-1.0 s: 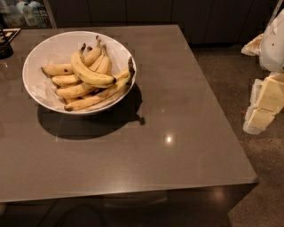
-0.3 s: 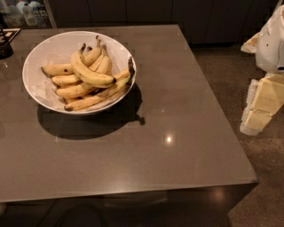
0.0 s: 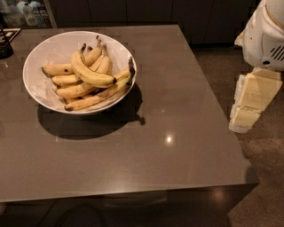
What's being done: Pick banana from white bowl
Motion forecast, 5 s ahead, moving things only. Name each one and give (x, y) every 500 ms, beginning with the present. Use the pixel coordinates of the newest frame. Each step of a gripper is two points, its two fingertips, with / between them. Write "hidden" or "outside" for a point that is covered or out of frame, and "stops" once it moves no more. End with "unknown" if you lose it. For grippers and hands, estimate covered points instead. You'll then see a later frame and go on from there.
robot gripper with beige fingers: (239, 129)/(236, 43) (222, 125)/(225, 39) (211, 123)/(216, 35) (172, 109)/(181, 26) (144, 102)/(157, 23) (125, 99)/(139, 24) (101, 95)/(118, 22) (82, 92)/(101, 21) (75, 90)/(95, 20) (67, 92)/(91, 30) (63, 93)/(89, 39)

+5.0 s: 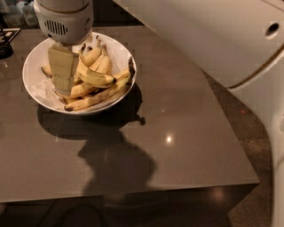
curved yellow banana: (88, 72) (88, 72) (88, 72) (89, 73) (89, 71) (89, 67) (88, 63) (87, 60) (86, 56) (99, 70) (111, 77)
robot gripper with beige fingers: (63, 93)/(89, 39) (68, 90)/(91, 46) (73, 90)/(93, 53) (79, 89)/(94, 62) (82, 86)/(93, 64) (84, 82)/(93, 62) (86, 78)/(92, 60) (86, 76)/(93, 57) (87, 74)/(94, 54) (100, 87)/(106, 68) (112, 94)/(118, 73)

